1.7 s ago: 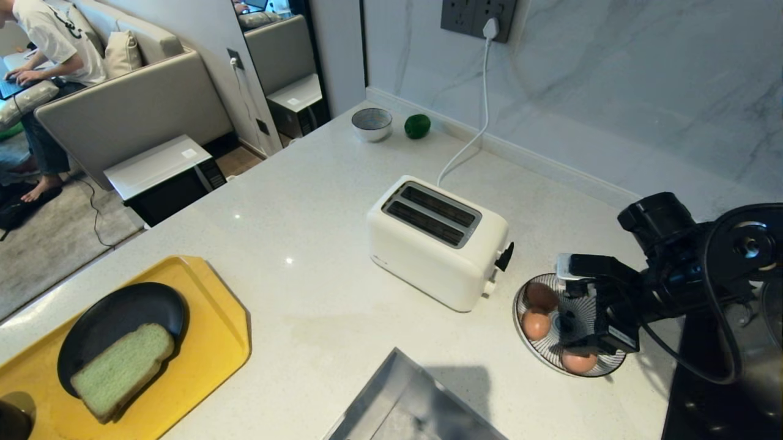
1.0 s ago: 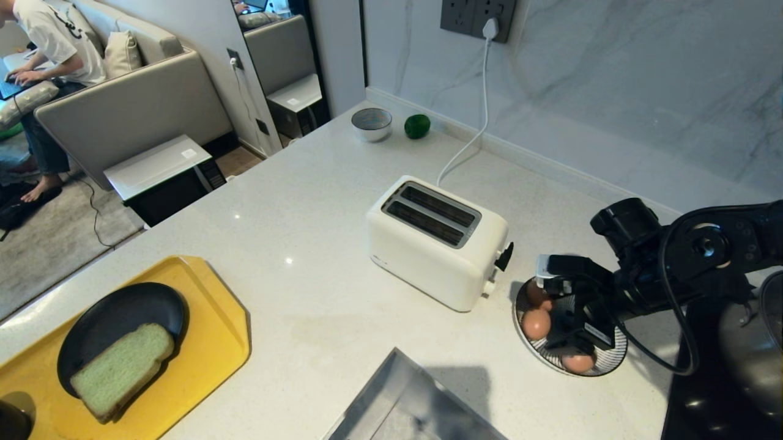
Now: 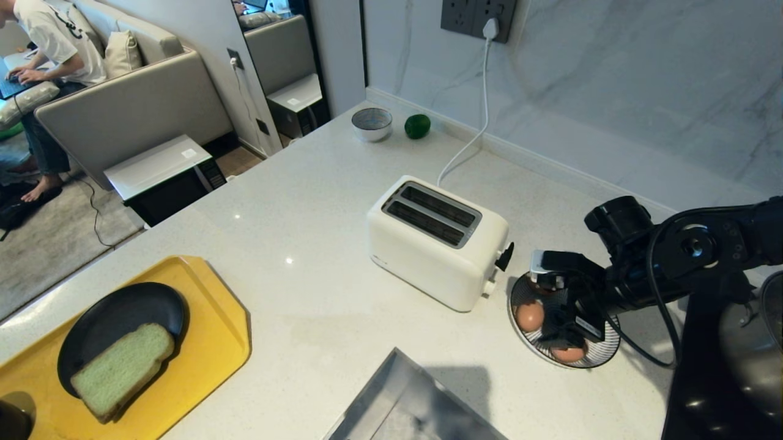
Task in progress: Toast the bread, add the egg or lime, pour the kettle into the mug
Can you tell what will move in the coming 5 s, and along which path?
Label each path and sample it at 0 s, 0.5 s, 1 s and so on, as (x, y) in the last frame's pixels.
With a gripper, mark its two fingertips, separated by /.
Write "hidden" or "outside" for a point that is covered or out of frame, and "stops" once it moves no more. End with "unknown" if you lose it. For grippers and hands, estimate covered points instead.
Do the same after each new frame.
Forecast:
robot's right gripper: (543, 340)/(550, 288) (541, 340)/(548, 288) (544, 340)/(551, 288) (565, 335)/(574, 282) (582, 348)/(587, 293) (583, 353)/(587, 297) (577, 349)/(583, 295) (574, 348)/(580, 295) stops

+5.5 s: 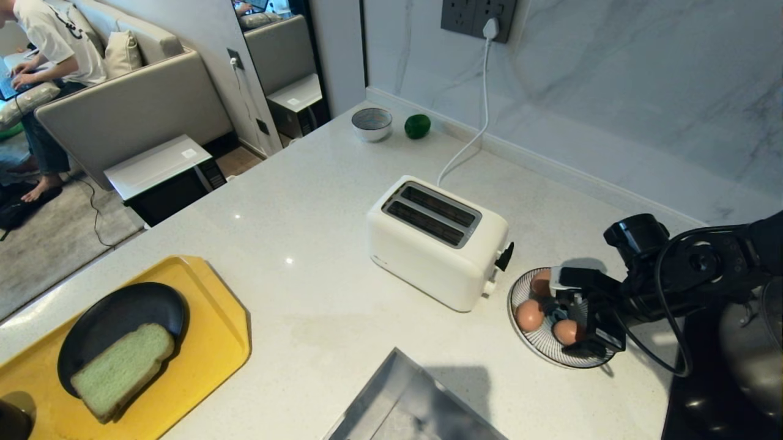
brown egg: (568, 331) (568, 331) (568, 331) (569, 332) (569, 332) (569, 332) (569, 330) (569, 321) (562, 315) stops
robot's right gripper: (567, 348)/(573, 297) (567, 348)/(573, 297) (571, 349)/(577, 297) (571, 350)/(577, 299) (571, 350)/(577, 299) (570, 351)/(576, 300) (570, 351)/(576, 299) (572, 335)/(574, 313) (573, 323)/(573, 322) (574, 320)/(574, 320) (579, 310)/(579, 309)

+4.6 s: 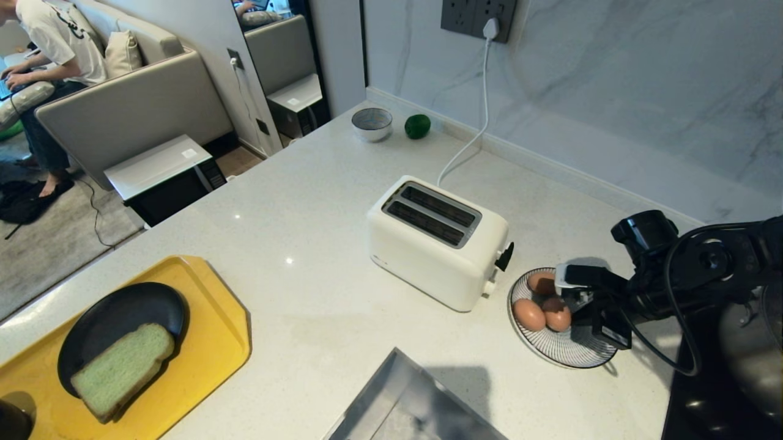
robot's right gripper: (575, 319)/(575, 318) (578, 308)/(578, 307) (560, 319)/(565, 287) (545, 327)/(556, 282) (542, 329)/(558, 282) (537, 332)/(555, 283) (529, 331)/(549, 284) (525, 329)/(546, 282) (523, 328)/(543, 283) stops

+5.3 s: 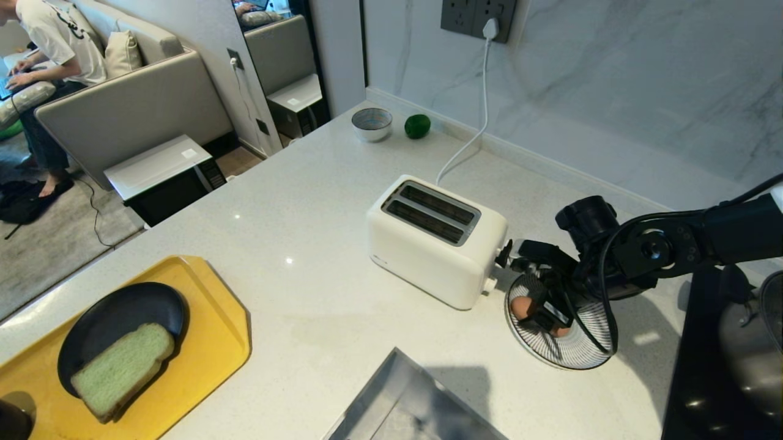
brown egg: (524, 308) (524, 308) (524, 308) (523, 309) (522, 310) (521, 313) (523, 307) (527, 302) (532, 299) (540, 297) (558, 287)
brown egg: (557, 323) (557, 323) (555, 322) (554, 321) (552, 321) (551, 321) (553, 323) (564, 327) (580, 332) (585, 337) (583, 346)
robot's right gripper: (523, 322)/(544, 278) (522, 323)/(542, 279) (521, 326)/(540, 281) (520, 325)/(538, 281) (518, 327)/(533, 281) (520, 330)/(532, 282) (524, 324)/(533, 288) (533, 313)/(536, 294) (536, 312)/(540, 293) (542, 310)/(546, 290) (555, 301)/(562, 281)

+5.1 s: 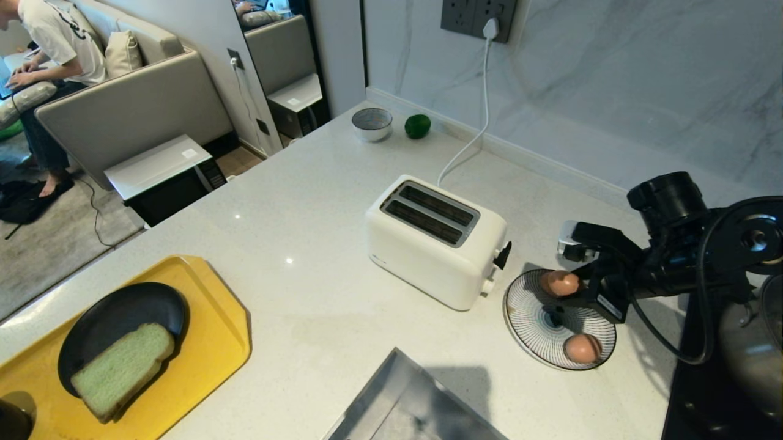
brown egg: (563, 284) (600, 263) (643, 243) (693, 233) (744, 222) (747, 201) (741, 184) (724, 178) (707, 177) stops
robot's right gripper: (563, 298)/(570, 278) (590, 279)/(602, 260) (625, 252)/(644, 234) (682, 249)/(707, 229) (714, 237)/(744, 218) (715, 212)/(749, 197) (704, 195)/(740, 183) (686, 193)/(720, 182) (674, 187)/(707, 176) stops

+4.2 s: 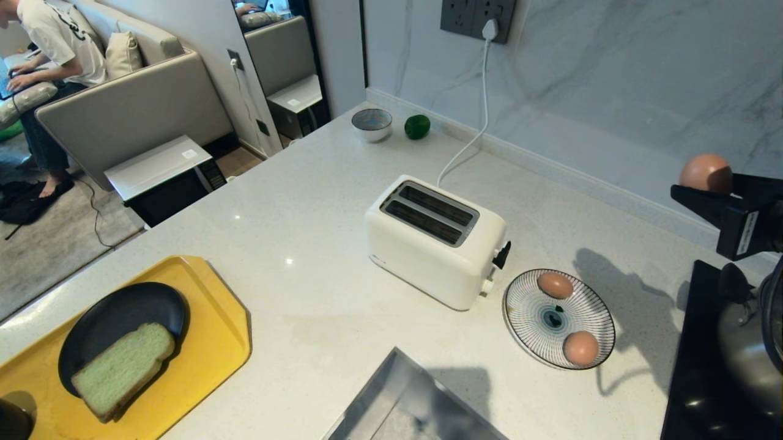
brown egg: (706, 177) (705, 176) (704, 174) (711, 169) (720, 161) (723, 156) (723, 156) (723, 151) (718, 149) (706, 155) (689, 160)
brown egg: (581, 348) (581, 348) (581, 348) (581, 348) (579, 348) (596, 358) (689, 412) hidden hidden hidden hidden
brown egg: (555, 285) (555, 285) (555, 285) (555, 285) (555, 284) (572, 293) (669, 337) hidden hidden hidden hidden
striped plate: (559, 319) (559, 319) (559, 319) (559, 319) (558, 319) (575, 327) (667, 375) hidden hidden hidden hidden
robot's right gripper: (673, 187)/(706, 176) (671, 184)/(704, 173) (670, 183)/(702, 173) (676, 179)/(710, 170) (687, 170)/(721, 160) (689, 167)/(723, 158) (688, 167)/(723, 158) (689, 163)/(723, 154) (685, 159)/(719, 149) (673, 165)/(707, 154) (666, 180)/(698, 165)

